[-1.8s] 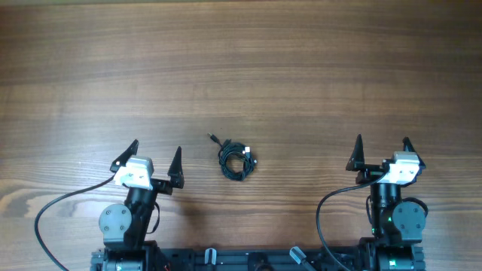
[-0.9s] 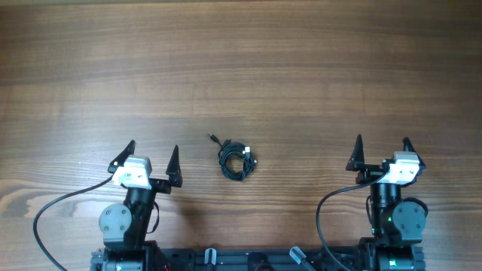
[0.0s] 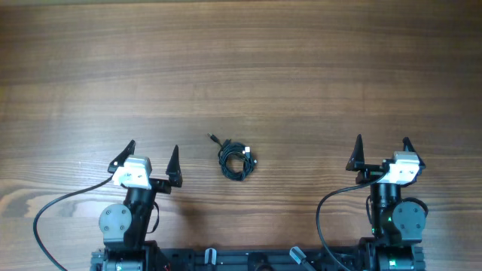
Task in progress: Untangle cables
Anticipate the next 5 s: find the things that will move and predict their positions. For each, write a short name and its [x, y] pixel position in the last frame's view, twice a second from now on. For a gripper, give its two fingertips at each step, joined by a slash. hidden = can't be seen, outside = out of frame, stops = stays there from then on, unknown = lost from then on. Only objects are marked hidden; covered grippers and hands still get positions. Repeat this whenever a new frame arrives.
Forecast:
robot's left gripper: [134, 141]/[174, 146] [134, 141]/[174, 146] [134, 141]/[174, 146] [127, 143]/[168, 144] [129, 141]/[170, 143] [148, 136]/[181, 145] [151, 120]/[184, 128] [184, 115]/[217, 118] [214, 134]/[250, 138] [213, 131]/[237, 141] [216, 129]/[230, 145]

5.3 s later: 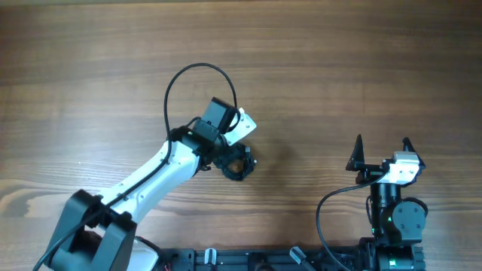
coiled black cable bundle: [236, 159] [237, 158] [240, 154] [238, 132] [235, 142] [234, 144] [234, 144] [232, 142] [236, 142] [246, 144] [256, 145]
robot's left gripper: [221, 135]/[233, 152] [224, 142]/[235, 157] [232, 142]/[232, 142] [224, 128]/[224, 128] [205, 147]/[227, 135] [207, 147]/[225, 141] [210, 148]/[225, 145] [216, 142]/[216, 142] [211, 130]/[212, 130] [205, 123]/[205, 123] [242, 132]/[242, 132]
robot's right gripper: [359, 136]/[403, 138] [359, 136]/[403, 138] [359, 136]/[403, 138] [359, 136]/[403, 138] [359, 136]/[403, 138] [359, 136]/[403, 138] [359, 136]/[403, 138] [359, 136]/[403, 138] [359, 136]/[403, 138] [350, 136]/[385, 138] [340, 139]/[358, 142]

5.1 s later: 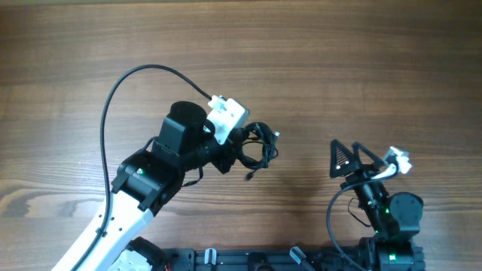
coiled black cable bundle: [258, 145] [257, 139] [255, 137] [254, 135] [253, 144] [253, 152] [251, 151] [248, 147] [247, 141] stops
robot's left gripper: [246, 133]/[246, 133] [244, 128]/[245, 128] [242, 126]/[242, 126] [238, 126]/[239, 126] [236, 134]/[237, 135] [242, 138]/[242, 138] [240, 136]/[240, 136] [236, 133]/[236, 134] [228, 124]/[237, 132] [206, 127]/[224, 131] [210, 130]/[229, 133]
robot's right gripper: [333, 142]/[353, 144] [319, 152]/[327, 135] [314, 143]/[313, 144] [312, 147]/[309, 149] [304, 162]/[307, 152] [302, 153]/[305, 144] [270, 146]/[272, 139] [251, 153]/[254, 149] [253, 143]/[254, 143] stops

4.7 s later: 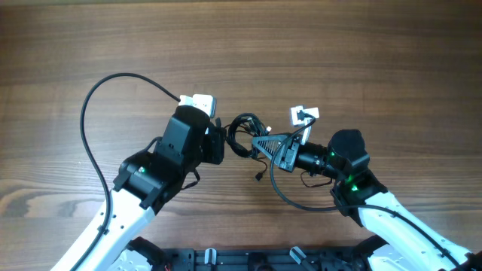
coiled black cable bundle: [246, 137] [246, 137] [246, 137] [248, 137] [249, 138] [251, 138] [249, 138] [249, 141] [246, 132] [251, 141] [253, 146]
robot's left gripper: [206, 129]/[224, 132] [217, 134]/[232, 135] [198, 139]/[199, 139] [205, 139]/[235, 123] [223, 147]/[233, 121] [226, 145]/[232, 127] [229, 138]/[231, 130] [222, 136]/[223, 136] [222, 112]/[222, 112] [248, 118]/[248, 118] [244, 131]/[244, 131]

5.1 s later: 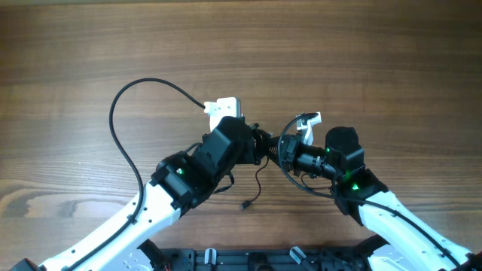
coiled black cable bundle: [253, 146] [257, 148] [259, 149] [260, 148] [260, 146] [255, 146] [256, 152] [267, 152] [267, 159] stops
robot's left gripper: [245, 132]/[246, 132] [251, 142]/[251, 142] [246, 148]/[246, 148] [253, 147]/[253, 147] [229, 141]/[261, 141] [180, 146]/[214, 130] [193, 140]/[225, 139] [221, 144]/[248, 163] [238, 139]/[257, 154] [253, 150]/[255, 152] [253, 151]/[254, 151]
robot's right gripper: [258, 143]/[259, 145] [259, 140]/[259, 141] [258, 139]/[259, 141] [259, 137]/[259, 138] [263, 130]/[263, 131] [260, 131]/[261, 133] [256, 142]/[256, 142] [271, 143]/[271, 143] stops

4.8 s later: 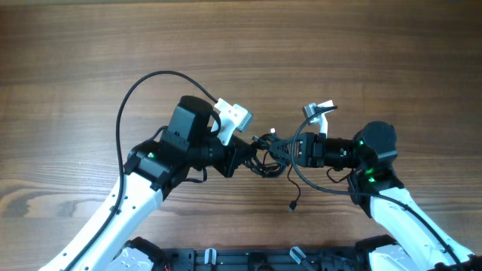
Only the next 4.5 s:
coiled black cable bundle: [268, 158] [268, 156] [247, 131] [237, 128] [238, 132] [240, 131] [241, 131] stops
robot's left gripper: [253, 151]/[254, 151] [253, 151]/[253, 151] [229, 132]/[229, 132] [218, 130]/[218, 130] [219, 134]/[219, 134] [222, 137]/[223, 137] [223, 137]/[223, 137] [223, 132]/[223, 132] stops
robot's right gripper: [271, 147]/[271, 147] [271, 144]/[271, 145] [272, 133]/[279, 141] [274, 131]/[285, 141] [278, 128]/[288, 130] [328, 112]/[335, 108] [343, 101]/[360, 110] [299, 136]/[304, 132] [272, 146]/[277, 142] [267, 136]/[273, 136]

